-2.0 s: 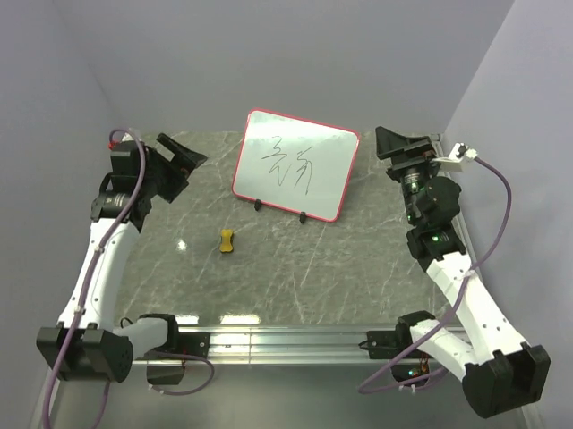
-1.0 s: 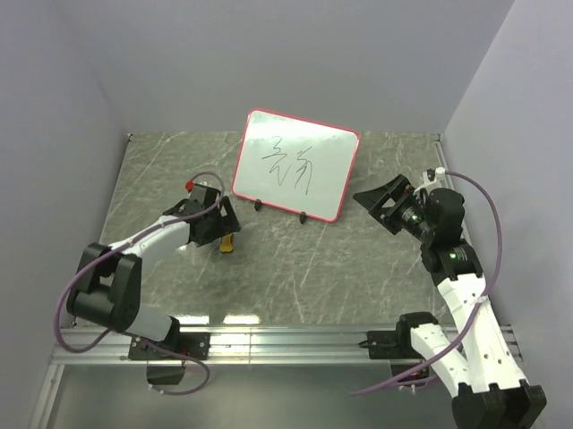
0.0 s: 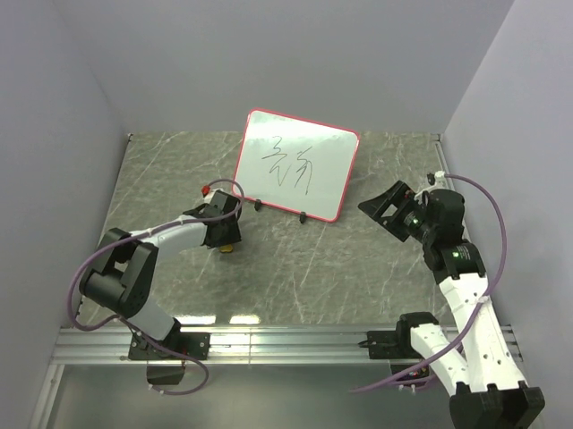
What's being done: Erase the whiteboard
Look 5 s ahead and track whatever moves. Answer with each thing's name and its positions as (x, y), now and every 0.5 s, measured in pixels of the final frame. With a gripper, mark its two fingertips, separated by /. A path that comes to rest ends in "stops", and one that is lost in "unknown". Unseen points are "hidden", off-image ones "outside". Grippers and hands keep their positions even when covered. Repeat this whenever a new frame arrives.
red-framed whiteboard: (295, 164) (295, 164) (295, 164) (295, 164) (291, 164) (288, 162) (283, 163) (283, 163) (285, 161) (289, 157) (289, 156)
yellow and black eraser: (227, 240) (227, 238) (255, 194) (291, 198) (308, 190) (307, 180) (300, 186) (269, 182) (268, 186) (293, 191) (294, 187)
wire easel stand: (286, 191) (286, 191) (286, 191) (286, 191) (284, 192) (278, 189) (273, 190) (272, 190) (272, 188) (276, 184) (276, 184)
robot's left gripper: (219, 243)/(235, 239) (228, 237)/(228, 236) (257, 191)/(257, 191) (292, 194)/(293, 194) (308, 190)/(308, 190) (305, 175)/(305, 175) (301, 186)/(302, 186) (268, 178)/(269, 178) (268, 180)/(269, 180) (302, 188)/(303, 188) (287, 181)/(288, 181)
robot's right gripper: (361, 204)/(379, 218) (359, 199)/(376, 213) (363, 160)/(373, 175) (351, 151)/(358, 163) (335, 154)/(338, 160) (331, 164)/(332, 166) (323, 172)/(325, 173) stops

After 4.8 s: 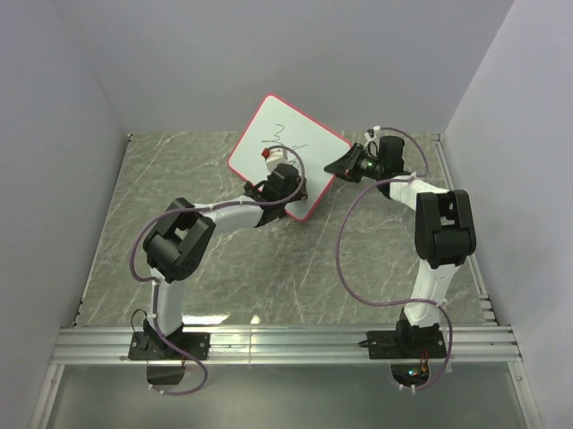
yellow and black eraser: (298, 190) (289, 182) (311, 163) (270, 162) (258, 158) (298, 150) (284, 142) (258, 148) (279, 153) (310, 149) (294, 139)
robot's left gripper: (299, 186)/(300, 186) (280, 178)/(280, 178) (315, 162)/(315, 162) (263, 158)/(263, 158) (254, 159)/(254, 159) (307, 147)/(307, 147) (297, 138)/(298, 138) (257, 149)/(258, 148) (283, 153)/(283, 152) (310, 146)/(310, 146) (266, 134)/(266, 134)
robot's right gripper: (325, 169)/(326, 171) (324, 170)/(325, 171) (324, 171)/(325, 172) (320, 173)/(321, 174) (318, 173)/(319, 173) stops

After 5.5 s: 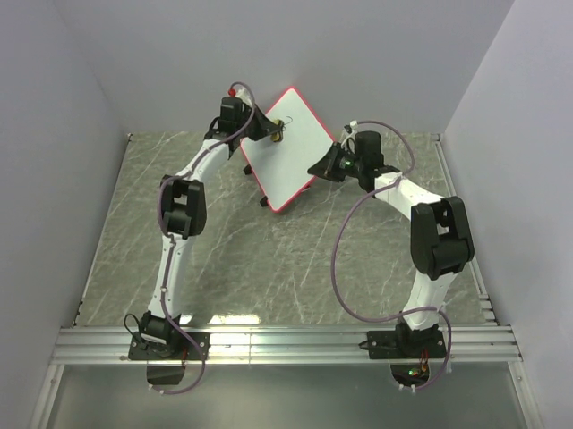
red-framed whiteboard: (287, 148) (284, 148) (281, 149) (275, 152) (286, 187) (305, 243) (312, 268) stops
yellow and black eraser: (278, 131) (291, 128) (268, 134) (255, 139) (277, 138) (284, 144) (267, 151) (269, 151) (280, 149) stops
wire easel stand: (275, 175) (274, 179) (273, 181) (270, 186) (261, 181) (253, 182) (243, 190) stops
robot's left gripper: (280, 130)/(280, 130) (294, 128)/(295, 128) (273, 123)/(273, 123) (256, 139)/(257, 138) (291, 138)/(291, 138) (284, 142)/(285, 142) (274, 150)/(274, 150) (240, 146)/(258, 134) (215, 130)/(239, 118) (218, 224)/(246, 213) (224, 289)/(248, 274)
robot's right gripper: (308, 174)/(308, 174) (301, 176)/(301, 176) (292, 182)/(293, 182) (278, 195)/(280, 194) (267, 270)/(267, 270) (270, 266)/(273, 265) (272, 219)/(282, 217) (308, 207)/(323, 209) (334, 208)/(351, 214) (364, 207)/(379, 219) (364, 244)/(377, 257)

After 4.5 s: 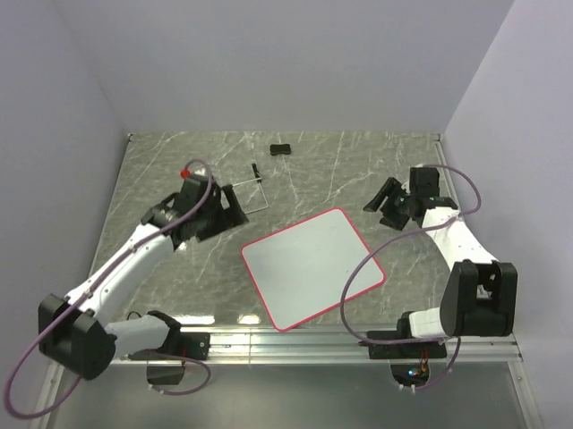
red-framed whiteboard: (312, 268) (312, 268) (315, 272) (308, 283) (300, 287) (303, 287) (300, 289) (285, 293) (265, 284) (259, 270) (271, 249)
robot's left gripper: (219, 231)/(246, 219) (225, 290)/(249, 274) (249, 273)/(268, 256) (240, 295)/(264, 283) (232, 326)/(259, 314) (229, 324)/(251, 323) (260, 320)/(273, 319) (271, 325)/(275, 321) (262, 330)/(274, 327) (246, 291)/(259, 284) (255, 273)/(270, 267)
robot's right gripper: (366, 208)/(380, 220) (364, 244)/(377, 257) (353, 235)/(365, 248) (333, 247)/(350, 254) (323, 262)/(341, 266) (325, 271)/(344, 273) (338, 269)/(358, 269) (321, 263)/(338, 263) (306, 274)/(319, 276) (299, 287)/(312, 290) (297, 284)/(310, 288)

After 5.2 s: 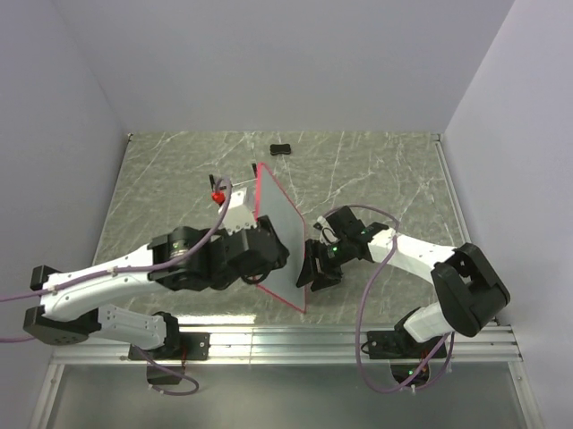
red-framed whiteboard: (278, 237) (294, 230) (294, 218) (308, 196) (272, 161) (245, 161) (245, 173) (251, 179) (245, 194) stops
wire easel stand: (239, 193) (239, 193) hidden (239, 193) (239, 193) (233, 198) (227, 203) stops
robot's left gripper: (267, 256)/(287, 251) (286, 233)/(286, 233) (287, 214)/(287, 214) (299, 182)/(300, 182) (260, 148)/(260, 148) (205, 174)/(205, 174) (215, 184)/(215, 184) (193, 183)/(193, 183) (197, 213)/(197, 213) (197, 221)/(197, 221) (193, 216)/(193, 215)
robot's right gripper: (298, 285)/(311, 289) (301, 290)/(315, 293) (303, 284)/(316, 288) (316, 242)/(331, 246) (329, 245)/(344, 249) (331, 247)/(346, 251) (331, 252)/(347, 256) (331, 255)/(348, 259) stops

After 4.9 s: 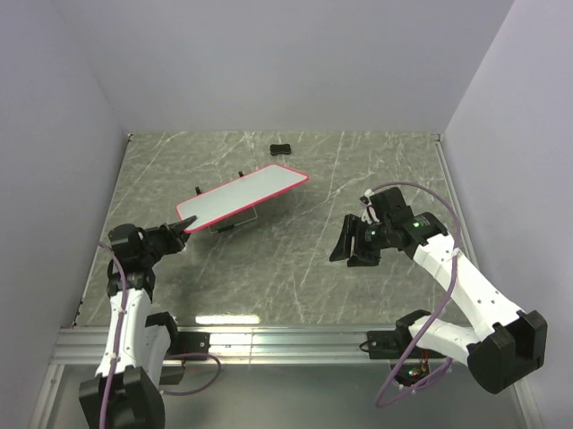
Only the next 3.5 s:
robot's left gripper: (195, 218)/(195, 218) (193, 209)/(186, 193) (189, 207)/(185, 199) (189, 214)/(188, 211) (171, 174)/(170, 170) (127, 142)/(131, 108) (114, 160)/(130, 127) (121, 172)/(140, 142)
robot's right gripper: (332, 258)/(348, 263) (330, 255)/(346, 261) (329, 256)/(345, 263) (330, 259)/(346, 265) (330, 255)/(347, 261) (335, 192)/(357, 195) (346, 193)/(366, 195) (343, 197)/(364, 198)

